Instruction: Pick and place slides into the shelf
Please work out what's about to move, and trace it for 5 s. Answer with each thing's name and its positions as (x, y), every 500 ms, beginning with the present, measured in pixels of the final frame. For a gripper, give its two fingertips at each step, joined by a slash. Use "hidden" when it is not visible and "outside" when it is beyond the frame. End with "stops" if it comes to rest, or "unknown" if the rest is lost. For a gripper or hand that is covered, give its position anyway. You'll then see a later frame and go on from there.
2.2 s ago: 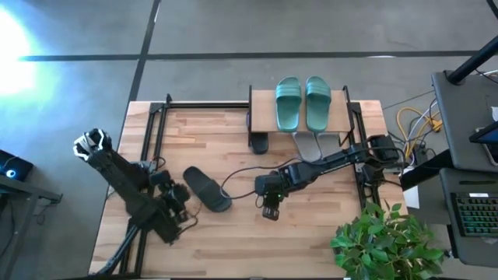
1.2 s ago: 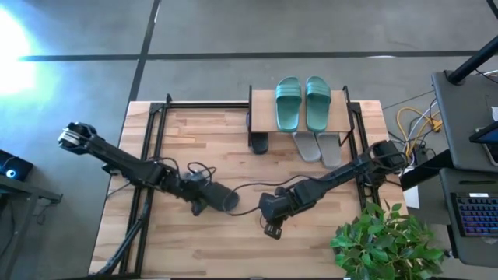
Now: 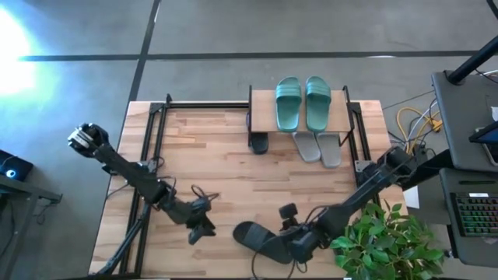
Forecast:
black slide: (263, 243) (263, 243) (266, 221) (269, 199) (273, 179) (279, 160) (282, 147) (281, 142) (281, 137) (280, 135) (279, 132)
robot's left gripper: (216, 230)/(216, 235) (229, 252)/(229, 258) (229, 251)/(230, 256) (227, 244)/(229, 250) (227, 216)/(229, 222) (218, 201)/(220, 206) stops
robot's right gripper: (282, 236)/(280, 230) (273, 240)/(268, 231) (257, 234)/(254, 225) (260, 186)/(260, 186) (285, 154)/(285, 154) (284, 138)/(284, 138) (285, 141)/(288, 137) (285, 148)/(288, 142) (285, 187)/(285, 187) (287, 168)/(287, 168) (281, 151)/(281, 151)

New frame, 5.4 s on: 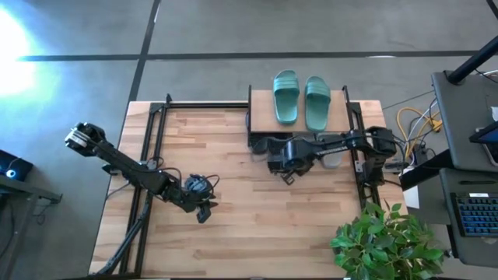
robot's left gripper: (217, 199)/(219, 204) (217, 199)/(219, 204) (217, 199)/(219, 204) (217, 199)/(219, 204) (217, 199)/(219, 204) (216, 200)/(218, 206) (217, 202)/(219, 207) (233, 156)/(234, 161) (221, 128)/(222, 132) (220, 120)/(220, 125) (234, 132)/(235, 136)
robot's right gripper: (302, 167)/(302, 167) (314, 165)/(314, 165) (306, 157)/(306, 157) (337, 174)/(337, 174) (330, 160)/(330, 160) (318, 156)/(318, 156) (313, 169)/(313, 169) (303, 165)/(303, 165) (311, 158)/(311, 158) stops

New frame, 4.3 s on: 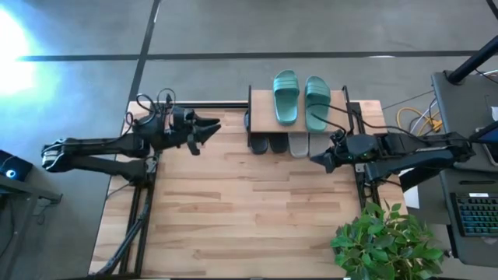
robot's left gripper: (218, 119)/(219, 124) (227, 126)/(228, 130) (232, 125)/(233, 129) (209, 138)/(209, 143) (195, 146)/(196, 150) (198, 141)/(199, 145) (198, 143)/(198, 147) (198, 144)/(199, 149) stops
robot's right gripper: (310, 159)/(310, 159) (309, 160)/(309, 160) (316, 156)/(316, 156) (326, 156)/(326, 156) (334, 141)/(334, 141) (326, 137)/(326, 137) (324, 138)/(324, 138) (319, 156)/(319, 156) (315, 164)/(315, 164) stops

